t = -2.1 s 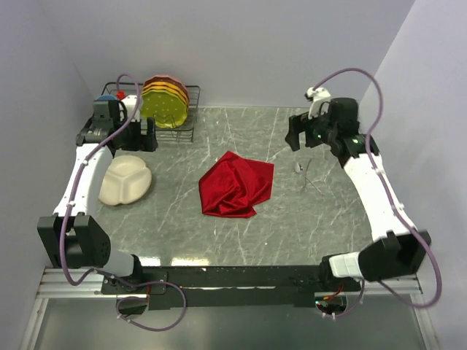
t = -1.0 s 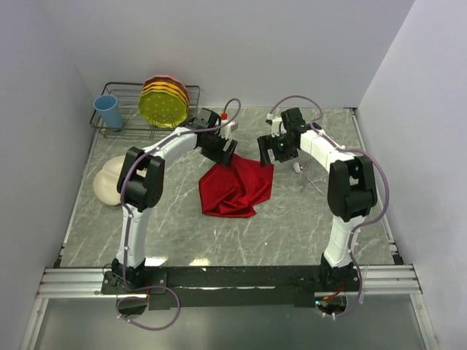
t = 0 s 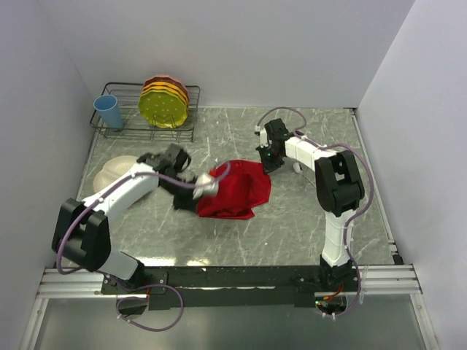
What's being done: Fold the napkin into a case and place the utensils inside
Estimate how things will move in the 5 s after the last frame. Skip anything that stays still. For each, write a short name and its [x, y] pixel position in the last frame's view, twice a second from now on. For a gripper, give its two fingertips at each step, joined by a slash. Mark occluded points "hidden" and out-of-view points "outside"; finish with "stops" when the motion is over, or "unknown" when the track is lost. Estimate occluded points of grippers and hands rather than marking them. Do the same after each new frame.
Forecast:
red cloth napkin: [234, 190] [230, 194] [228, 196] [229, 198] [232, 209] [236, 219] [238, 221] [225, 203] [233, 236] [231, 233] [218, 212]
robot's left gripper: [197, 211]/[197, 211] [186, 192]/[188, 206] [220, 205]/[221, 210] [211, 252]/[211, 252] [193, 199]/[195, 214] [218, 181]/[226, 193] [226, 207]/[228, 212] [190, 174]/[190, 174] [184, 210]/[186, 224] [212, 220]/[213, 232] [157, 195]/[157, 195]
robot's right gripper: [264, 173]/[264, 173] [263, 170]/[263, 170] [261, 164]/[261, 164] [263, 142]/[263, 142] [277, 157]/[277, 157] [297, 190]/[297, 190] [292, 182]/[292, 182] [285, 165]/[285, 165] [293, 195]/[293, 195] [296, 198]/[296, 198] [299, 192]/[299, 192]

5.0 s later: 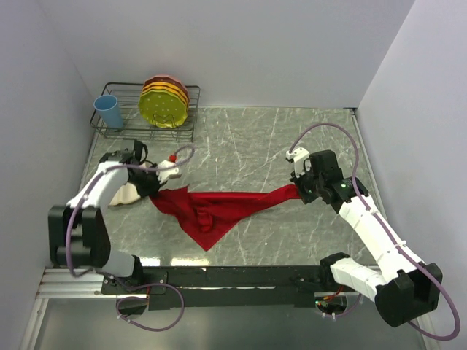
red cloth napkin: [217, 210] [222, 217] [223, 218] [224, 218] [225, 217] [244, 161] [243, 173] [239, 194] [235, 206] stops
robot's left gripper: [157, 195]/[157, 195] [167, 186]/[169, 199] [191, 212]/[188, 229] [199, 216]/[195, 226] [200, 204]/[200, 204] [175, 147]/[175, 147] [145, 162]/[145, 162] [143, 138]/[143, 138] [175, 140]/[175, 140] [164, 148]/[174, 154] [171, 214]/[176, 219]
robot's right gripper: [299, 192]/[299, 192] [298, 192]/[298, 192] [297, 193]/[297, 193] [296, 194]/[296, 194] [297, 191]/[297, 191] [305, 118]/[305, 118] [328, 124]/[328, 124] [314, 120]/[314, 120] [276, 138]/[276, 138] [278, 142]/[296, 137] [281, 202]/[288, 197]

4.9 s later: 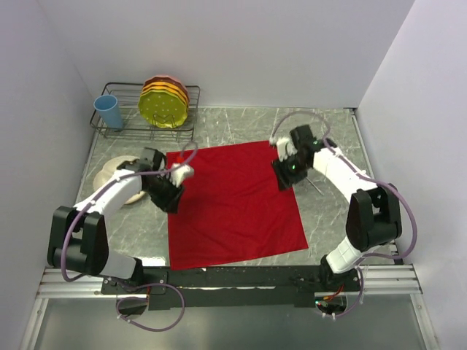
red cloth napkin: [233, 205] [233, 205] [232, 207] [231, 207] [231, 207] [231, 207] [231, 207] [231, 207] [231, 207] [230, 212] [231, 221]
robot's left gripper: [171, 207]/[177, 212] [167, 210]/[172, 215] [159, 195]/[166, 201] [158, 136]/[172, 141] [160, 140]/[173, 139] [163, 143]/[174, 142] [155, 140]/[166, 138] [155, 140]/[166, 138] [154, 139]/[164, 137] [152, 148]/[161, 148] [155, 177]/[160, 185]
robot's right gripper: [280, 189]/[288, 184] [279, 219]/[284, 214] [275, 236]/[279, 229] [276, 141]/[288, 136] [278, 145]/[289, 142] [278, 148]/[286, 145] [276, 146]/[283, 144] [277, 149]/[284, 148] [278, 149]/[278, 149] [261, 156]/[261, 156] [283, 211]/[283, 211]

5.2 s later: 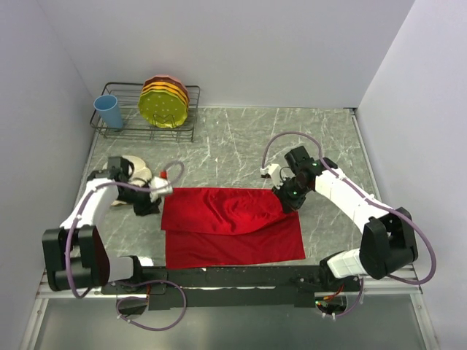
red cloth napkin: [231, 227] [232, 227] [232, 227] [232, 228] [233, 231] [234, 232] [235, 233] [235, 233] [232, 216] [229, 199] [228, 197]
robot's left gripper: [159, 205]/[160, 212] [166, 228]/[165, 237] [166, 228]/[165, 230] [167, 228]/[167, 228] [170, 254]/[170, 254] [175, 227]/[171, 240] [179, 198]/[182, 205] [176, 203]/[178, 207] [176, 192]/[176, 192] [167, 164]/[171, 169] [175, 203]/[179, 210]
robot's right gripper: [285, 212]/[285, 212] [286, 212]/[286, 212] [286, 212]/[286, 212] [288, 211]/[288, 211] [298, 231]/[298, 231] [291, 224]/[297, 209] [277, 185]/[282, 178] [281, 200]/[285, 192] [281, 187]/[281, 187] [271, 160]/[277, 154] [292, 198]/[299, 194]

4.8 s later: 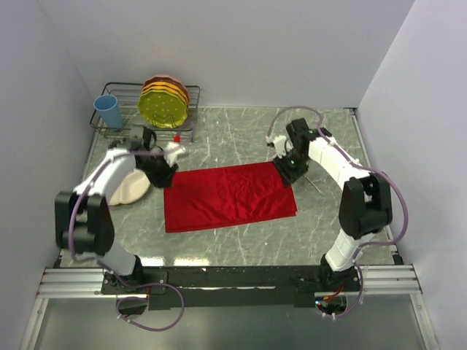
robot's left gripper: [167, 180]/[171, 186] [174, 212]/[177, 220] [170, 221]/[172, 228] [171, 223]/[171, 227] [171, 224]/[171, 225] [169, 224]/[169, 225] [167, 224]/[168, 231] [159, 184]/[169, 191] [158, 194]/[165, 192] [160, 205]/[167, 203] [171, 201]/[171, 201]
robot's right gripper: [286, 187]/[292, 182] [293, 205]/[300, 202] [291, 206]/[299, 205] [292, 206]/[301, 205] [293, 207]/[295, 207] [294, 209]/[294, 209] [292, 211]/[297, 210] [289, 189]/[297, 187] [288, 191]/[295, 190] [288, 194]/[294, 193] [286, 196]/[293, 195]

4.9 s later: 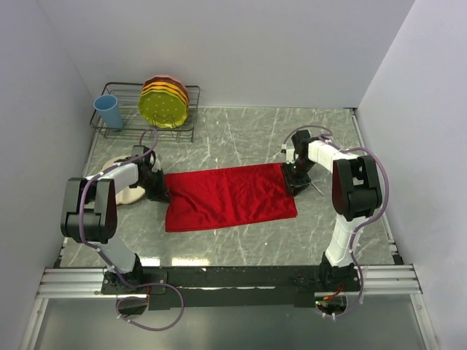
red cloth napkin: [229, 198] [218, 198] [225, 198] [241, 197] [246, 197] [248, 197] stops
robot's left gripper: [171, 201]/[171, 201] [157, 199]/[157, 199] [184, 193]/[184, 193] [225, 196]/[225, 196] [242, 194]/[242, 194] [256, 194]/[256, 194] [266, 193]/[266, 193] [272, 190]/[272, 190] [265, 186]/[273, 182] [231, 174]/[239, 174] [224, 195]/[230, 199]
robot's right gripper: [287, 196]/[293, 195] [281, 199]/[290, 198] [278, 197]/[287, 196] [278, 197]/[285, 197] [280, 200]/[283, 200] [277, 203]/[277, 203] [276, 204]/[276, 204] [276, 204]/[276, 204] [283, 198]/[286, 198] [280, 190]/[287, 191] [280, 193]/[286, 194]

